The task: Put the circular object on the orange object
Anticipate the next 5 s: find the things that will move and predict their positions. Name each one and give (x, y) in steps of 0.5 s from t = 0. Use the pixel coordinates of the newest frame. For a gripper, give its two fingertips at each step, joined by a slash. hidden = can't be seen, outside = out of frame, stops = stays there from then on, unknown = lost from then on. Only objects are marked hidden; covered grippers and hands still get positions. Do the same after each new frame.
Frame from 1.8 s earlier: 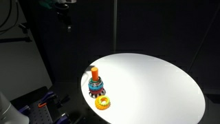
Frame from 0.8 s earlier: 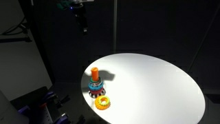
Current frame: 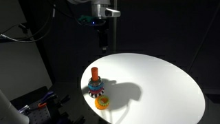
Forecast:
gripper: (104, 54)/(101, 49) (111, 64)/(107, 57) (114, 68)/(108, 60) (113, 71)/(108, 63) (111, 83)/(106, 73) (109, 94)/(105, 83) (108, 104)/(103, 92) (105, 108)/(100, 95) (103, 110)/(98, 97) (103, 109)/(98, 97) (104, 107)/(98, 95)

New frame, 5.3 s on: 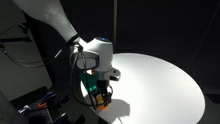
lime green toothed ring: (104, 101) (104, 101) (104, 101) (103, 101) (104, 99) (107, 93) (110, 81) (105, 69) (100, 65) (97, 66) (95, 67)
gripper: (105, 106)/(99, 95) (107, 104)/(100, 94) (107, 105)/(100, 94) (107, 107)/(100, 96) (107, 105)/(102, 97) (110, 99)/(105, 91) (114, 85)/(108, 79) (109, 73)/(103, 67) (104, 70)/(98, 64) (101, 70)/(95, 64) (99, 71)/(93, 65)

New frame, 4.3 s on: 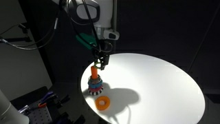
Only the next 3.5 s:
lime green toothed ring: (98, 65) (96, 66) (95, 67) (94, 68) (94, 68) (94, 68) (94, 70) (95, 76)
gripper: (102, 70)/(96, 64) (99, 70)/(94, 65) (97, 72)/(92, 66) (97, 72)/(92, 67) (96, 72)/(90, 66) (95, 71)/(90, 66) (97, 72)/(91, 66) (97, 73)/(90, 65)

